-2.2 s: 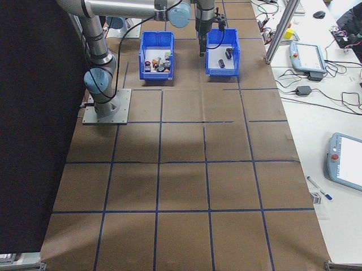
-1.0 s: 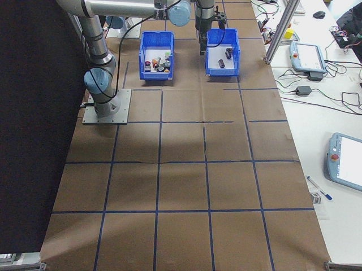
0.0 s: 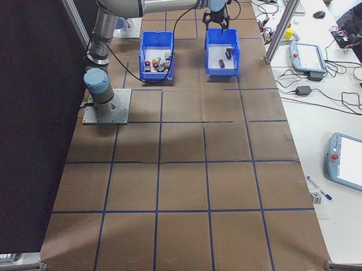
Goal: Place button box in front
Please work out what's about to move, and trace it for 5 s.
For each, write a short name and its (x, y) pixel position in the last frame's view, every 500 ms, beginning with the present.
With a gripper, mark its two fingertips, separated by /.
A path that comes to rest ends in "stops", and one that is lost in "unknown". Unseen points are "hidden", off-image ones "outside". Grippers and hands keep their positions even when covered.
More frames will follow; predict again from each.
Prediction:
blue bin with colored buttons: (157, 55) (157, 55) (157, 55) (157, 55) (157, 55) (157, 55) (158, 56) (158, 56) (162, 55) (175, 49) (189, 44)
blue bin with black parts: (222, 52) (222, 52) (222, 52) (222, 52) (223, 52) (225, 54) (232, 62) (240, 71) (244, 80) (232, 87) (220, 95)
left gripper: outside outside outside (118, 21)/(133, 21) (126, 32)/(141, 33) (133, 41)/(147, 42) (137, 43)/(147, 44) (140, 46)/(146, 46) (145, 46)/(149, 46) (159, 39)/(163, 39) (173, 32)/(177, 32)
right gripper: (207, 30)/(223, 33) (202, 31)/(219, 33) (200, 35)/(216, 35) (201, 43)/(215, 43) (204, 43)/(212, 43) (208, 45)/(211, 45) (214, 53)/(217, 53) (219, 62)/(223, 62) (222, 70)/(225, 70) (210, 77)/(214, 77) (199, 84)/(202, 84)

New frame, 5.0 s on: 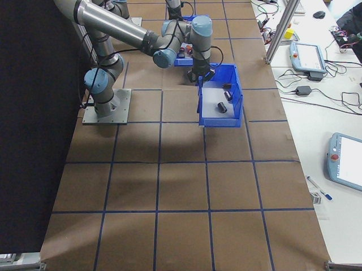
blue bin with colored buttons: (189, 43) (200, 46) (212, 49) (223, 52) stops
blue bin with black parts: (220, 95) (217, 96) (214, 96) (212, 96) (207, 95) (202, 93) (194, 91) (186, 88) (181, 81) (180, 68) (178, 65)
left gripper: (174, 32)/(177, 32) (185, 36)/(188, 36) (196, 40)/(200, 40) (207, 44)/(211, 44) (208, 44)/(212, 44) (208, 44)/(213, 44) (206, 32)/(210, 31) (204, 19)/(206, 17) (203, 12)/(205, 10) outside outside
right gripper: (199, 84)/(202, 84) (196, 84)/(200, 84) (194, 84)/(197, 84) (191, 85)/(195, 85) (187, 84)/(190, 84) (182, 82)/(185, 82) (174, 79)/(178, 79) (167, 76)/(171, 76) (163, 68)/(166, 68) (161, 57)/(164, 57) (159, 53)/(166, 53)

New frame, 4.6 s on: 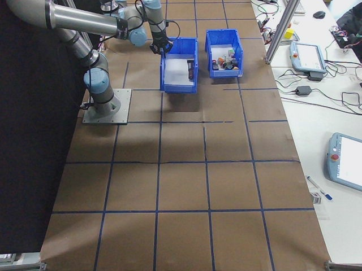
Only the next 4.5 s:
right gripper: (161, 55)/(164, 55) (159, 52)/(166, 52) (158, 50)/(168, 50) (157, 48)/(170, 48) (161, 47)/(176, 48) (172, 48)/(182, 47) (196, 54)/(188, 45) (196, 54)/(192, 46) (196, 54)/(195, 47) (197, 55)/(199, 47)

